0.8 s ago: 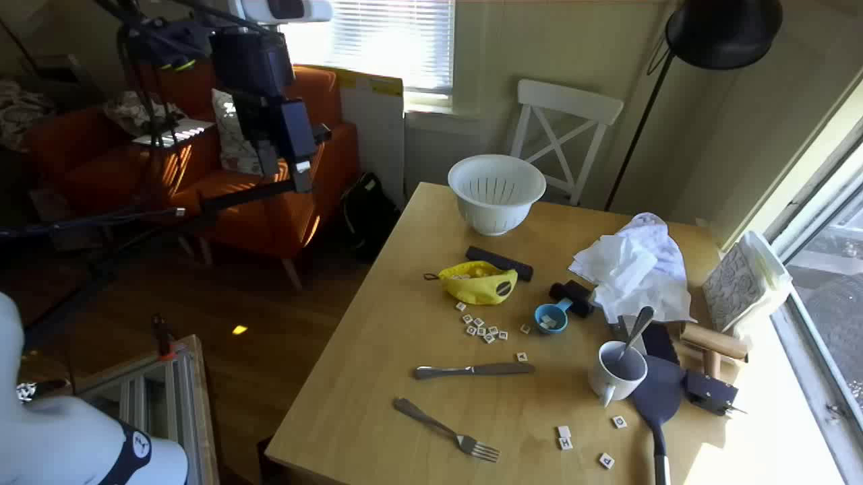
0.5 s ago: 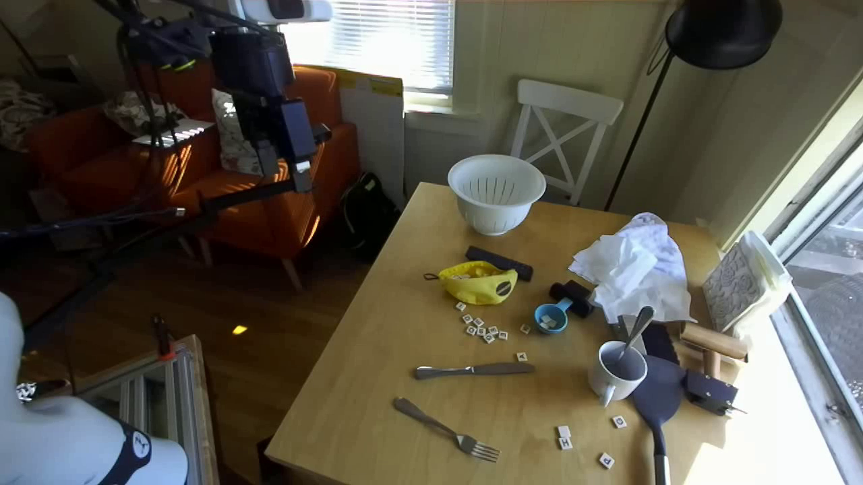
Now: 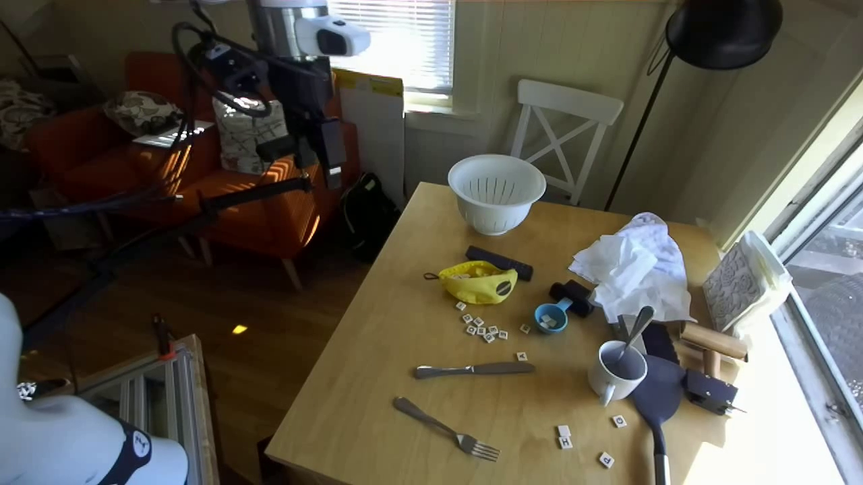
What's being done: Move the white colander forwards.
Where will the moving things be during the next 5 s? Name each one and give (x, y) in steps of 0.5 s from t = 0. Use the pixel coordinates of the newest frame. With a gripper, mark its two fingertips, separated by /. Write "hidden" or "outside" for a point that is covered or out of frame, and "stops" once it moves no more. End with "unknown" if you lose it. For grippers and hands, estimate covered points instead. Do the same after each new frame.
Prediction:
white colander: (496, 193) (496, 193) (496, 193) (496, 193) (496, 193) (496, 193) (497, 193) (500, 194) (474, 194) (444, 206) (415, 221)
gripper: (335, 188)/(312, 167) (397, 196)/(385, 168) (417, 207)/(408, 176) (432, 213)/(425, 181) (461, 212)/(463, 178) (478, 223)/(486, 191) (487, 213)/(492, 197) (492, 209)/(493, 204) (473, 207)/(473, 202) (464, 221)/(463, 216) (444, 248)/(443, 243)

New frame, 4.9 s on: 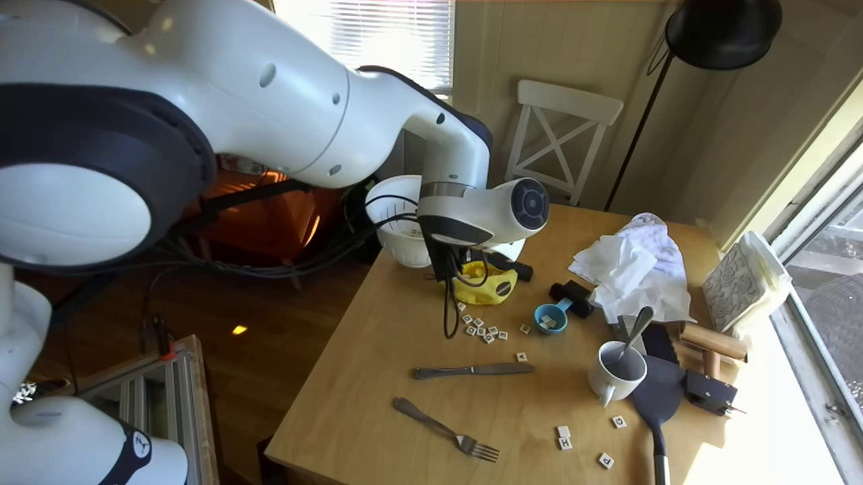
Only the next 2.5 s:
white colander: (417, 220) (408, 227) (399, 234) (392, 240) stops
gripper: (445, 244)/(444, 239) (434, 257)/(432, 252) (427, 259)/(425, 254) (441, 269)/(430, 249) (469, 271)/(457, 234) (506, 244)/(496, 208)

